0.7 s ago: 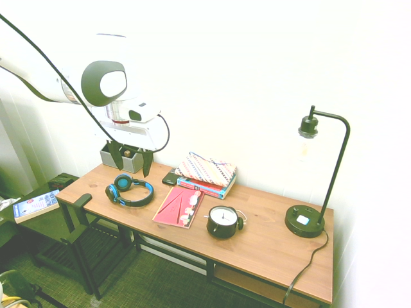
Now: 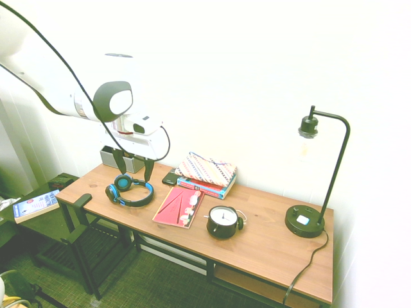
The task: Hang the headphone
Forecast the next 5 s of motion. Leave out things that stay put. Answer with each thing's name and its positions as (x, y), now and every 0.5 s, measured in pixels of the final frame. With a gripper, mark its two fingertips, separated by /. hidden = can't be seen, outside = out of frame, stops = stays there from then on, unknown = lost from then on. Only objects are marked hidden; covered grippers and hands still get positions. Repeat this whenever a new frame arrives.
black and blue headphones: (130, 191) (130, 191) (130, 191) (129, 191) (117, 182) (106, 173) (76, 188) (36, 216) (44, 232) (54, 239) (67, 244)
gripper: (148, 181)/(127, 173) (154, 196)/(136, 187) (158, 195)/(142, 187) (155, 198)/(144, 193) (151, 200)/(147, 198) (142, 181)/(141, 181) (94, 187)/(94, 187) (65, 217)/(65, 217) (73, 234)/(73, 234) (79, 236)/(79, 236) (83, 231)/(77, 230)

